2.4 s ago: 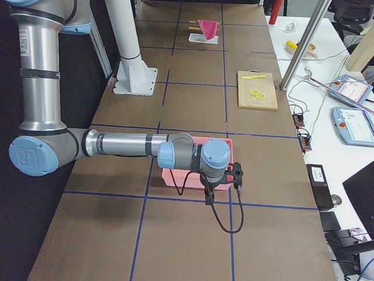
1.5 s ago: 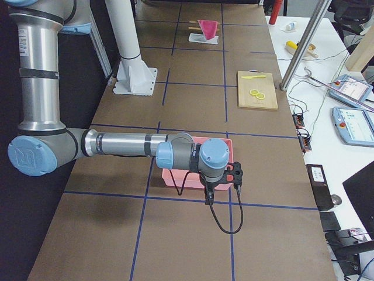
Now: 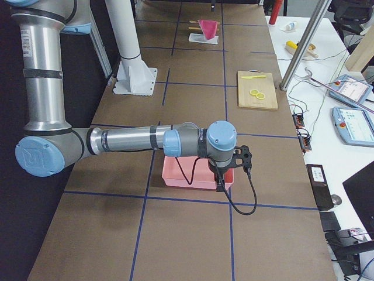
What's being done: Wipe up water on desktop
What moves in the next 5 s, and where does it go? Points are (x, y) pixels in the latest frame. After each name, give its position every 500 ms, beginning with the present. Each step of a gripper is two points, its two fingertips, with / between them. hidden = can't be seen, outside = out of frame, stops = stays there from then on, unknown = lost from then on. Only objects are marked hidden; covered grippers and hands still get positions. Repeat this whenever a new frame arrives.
pink cloth: (208, 29) (208, 29) (208, 29) (208, 29) (208, 29) (208, 29) (208, 28) (208, 27) (213, 22) (219, 14) (223, 15)
robot's left gripper: (212, 12)/(212, 13) (209, 18)/(208, 20) (208, 20)/(208, 22) (208, 22)/(207, 23) (208, 22)/(207, 23) (207, 23)/(207, 23) (207, 23)/(207, 23) (207, 23)/(207, 23) (211, 16)/(211, 16) (217, 7)/(217, 7) (222, 7)/(222, 7)
robot's right gripper: (217, 166)/(219, 187) (216, 167)/(218, 188) (216, 167)/(218, 188) (216, 167)/(218, 188) (216, 167)/(218, 188) (216, 167)/(218, 188) (216, 167)/(218, 188) (216, 166)/(218, 188) (214, 167)/(216, 188) (214, 164)/(217, 185) (221, 144)/(226, 163)

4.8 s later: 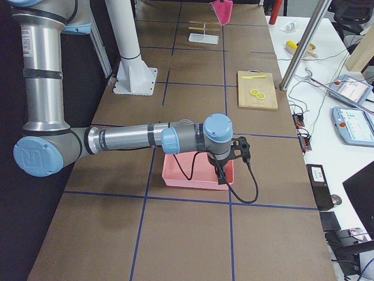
pink cloth: (223, 10) (223, 21) (223, 33) (223, 44) (220, 54) (216, 58) (213, 62) (212, 62) (212, 63) (211, 63) (208, 65)
robot's left gripper: (221, 4)/(221, 4) (222, 13)/(222, 13) (221, 30)/(221, 30) (223, 39)/(223, 39) (218, 48)/(218, 48) (213, 52)/(214, 52) (211, 54)/(211, 54) stops
robot's right gripper: (217, 159)/(221, 179) (228, 118)/(233, 135) (226, 78)/(232, 92) (212, 59)/(220, 70) (205, 54)/(214, 63) (201, 54)/(210, 63) (200, 54)/(209, 62) (198, 53)/(207, 62) (199, 55)/(206, 61) (203, 58)/(204, 59) (203, 58)/(203, 58)

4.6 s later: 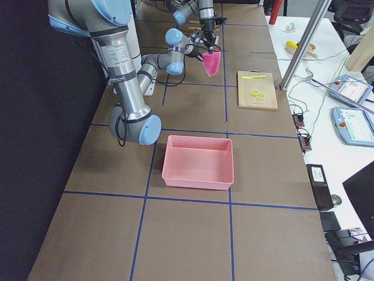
pink cloth: (211, 63) (207, 66) (204, 67) (199, 68) (185, 73) (181, 82) (178, 92) (186, 100) (197, 109) (207, 115) (207, 113)
robot's left gripper: (210, 55)/(210, 55) (208, 54)/(212, 54) (210, 48)/(217, 48) (215, 35)/(222, 36) (213, 22)/(219, 24) (215, 10)/(219, 14) (216, 2)/(218, 8) outside/(215, 6) stops
robot's right gripper: (203, 58)/(203, 59) (203, 58)/(203, 58) (202, 57)/(202, 57) (196, 58)/(196, 58) (184, 62)/(184, 63) (180, 73)/(180, 73) (176, 81)/(176, 81) (189, 98)/(188, 98) (203, 112)/(202, 113) (213, 116)/(213, 117) (217, 119)/(217, 119)

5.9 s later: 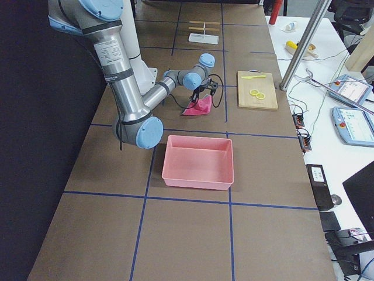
pink cloth: (199, 107) (201, 108) (202, 110) (206, 114) (214, 119) (202, 112) (187, 102) (193, 101) (203, 101) (212, 103) (211, 134)
robot's right gripper: (194, 102)/(194, 102) (177, 97)/(177, 97) (188, 104)/(188, 104) (207, 116)/(207, 116) (210, 119)/(210, 119) (196, 109)/(196, 109) (180, 97)/(179, 98) (187, 89)/(186, 90) (202, 75)/(202, 76) (209, 93)/(209, 94) (207, 138)/(207, 139)

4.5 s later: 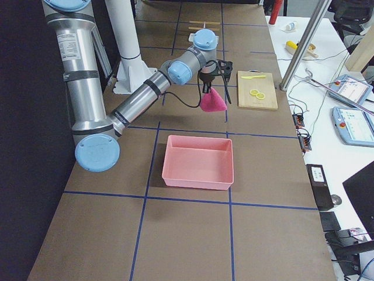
pink cloth: (212, 102) (211, 133) (210, 156) (209, 162) (209, 169) (208, 173) stops
robot's left gripper: outside outside outside outside outside outside outside outside/(209, 0) stops
robot's right gripper: (209, 91)/(209, 92) (207, 137)/(207, 138) (206, 142)/(206, 143) (206, 135)/(208, 147) (208, 141)/(210, 160) (203, 169)/(205, 191) (213, 179)/(215, 200) stops

